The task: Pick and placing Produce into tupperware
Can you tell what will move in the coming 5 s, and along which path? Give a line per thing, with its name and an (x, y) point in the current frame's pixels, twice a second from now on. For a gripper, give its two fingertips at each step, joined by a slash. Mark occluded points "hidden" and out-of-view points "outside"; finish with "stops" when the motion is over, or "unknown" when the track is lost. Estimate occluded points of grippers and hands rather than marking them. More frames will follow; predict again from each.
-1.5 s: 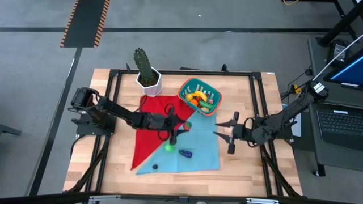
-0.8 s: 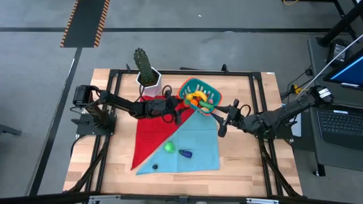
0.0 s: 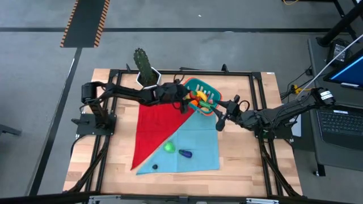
robot's left gripper: (193, 92)/(195, 98) (195, 88)/(197, 94) (195, 88)/(196, 94) (195, 88)/(196, 94) (199, 90)/(200, 96) (199, 92)/(199, 98) (200, 90)/(200, 97) (198, 86)/(199, 94) (200, 89)/(200, 97) (196, 99)/(195, 108) (178, 110)/(178, 120)
robot's right gripper: (211, 107)/(214, 101) (211, 107)/(214, 102) (211, 107)/(214, 102) (211, 107)/(214, 102) (211, 107)/(214, 102) (211, 107)/(215, 102) (211, 107)/(215, 102) (211, 107)/(215, 102) (211, 108)/(214, 102) (208, 116)/(211, 109) (206, 125)/(207, 118)

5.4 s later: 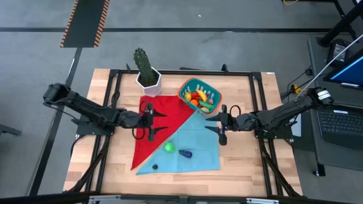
robot's left gripper: (168, 117)/(168, 127) (163, 127)/(162, 137) (160, 132)/(158, 142) stops
robot's right gripper: (205, 127)/(206, 120) (194, 142)/(194, 135) (185, 157)/(185, 150) (183, 162)/(184, 155) (184, 159)/(187, 151) (185, 160)/(187, 151) (185, 160)/(188, 152) (185, 158)/(188, 150) (186, 158)/(189, 151) (187, 157)/(188, 152) (189, 153)/(191, 149)

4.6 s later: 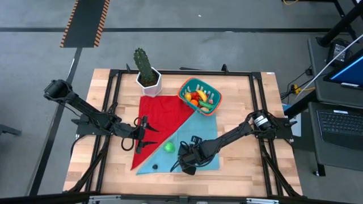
purple toy eggplant: hidden hidden hidden (205, 131) (208, 130) (211, 130) (214, 118) (213, 107) (208, 103) (205, 97) (206, 97)
robot's left gripper: (159, 132)/(158, 142) (159, 133)/(157, 142) (159, 133)/(157, 142) (160, 130)/(159, 140) (162, 123)/(161, 133) (162, 120)/(162, 130) stops
robot's right gripper: (187, 157)/(188, 152) (191, 152)/(192, 147) (203, 135)/(205, 130) (203, 133)/(205, 129) (208, 131)/(208, 126) (211, 134)/(210, 129) (210, 119)/(211, 114) (212, 108)/(214, 104) (206, 105)/(208, 101) (203, 99)/(205, 95) (206, 101)/(208, 98)

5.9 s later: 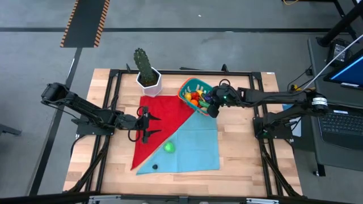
robot's left gripper: (162, 120)/(161, 130) (162, 120)/(162, 130) (161, 119)/(161, 129) (161, 119)/(161, 129) (161, 119)/(161, 129) (161, 119)/(161, 129) (161, 120)/(161, 130) (165, 126)/(164, 136) (173, 133)/(171, 143) (174, 134)/(172, 143) (173, 140)/(170, 150)
robot's right gripper: (206, 101)/(208, 98) (205, 103)/(206, 99) (204, 102)/(206, 98) (204, 103)/(206, 100) (203, 105)/(206, 98) (203, 99)/(207, 92) (203, 117)/(205, 109) (203, 125)/(204, 116) (203, 130)/(204, 121) stops

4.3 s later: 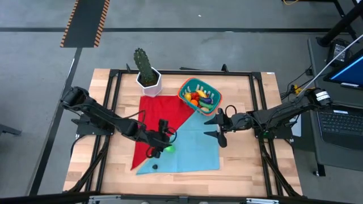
robot's left gripper: (174, 135)/(172, 144) (174, 134)/(171, 144) (170, 141)/(166, 150) (170, 145)/(166, 154) (171, 145)/(167, 153) (171, 144)/(167, 153) (170, 146)/(166, 154) (169, 147)/(166, 155) (170, 147)/(166, 154) (168, 146)/(165, 153) (168, 143)/(165, 150)

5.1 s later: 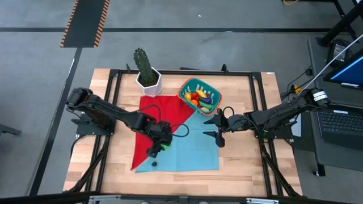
green toy pear: (166, 144) (163, 139) (161, 133) (160, 126) (161, 117) (165, 111) (174, 106) (183, 99) (188, 96) (187, 97) (194, 95)
robot's left gripper: (168, 141)/(164, 149) (165, 136)/(162, 144) (163, 131)/(159, 139) (162, 123)/(160, 131) (162, 110)/(162, 118) (164, 109)/(165, 116) (175, 100)/(176, 108) (183, 96)/(185, 104) (188, 92)/(190, 100) (187, 94)/(187, 102) (193, 92)/(193, 100)
robot's right gripper: (203, 133)/(204, 124) (203, 133)/(204, 124) (201, 132)/(201, 122) (210, 131)/(209, 121) stops

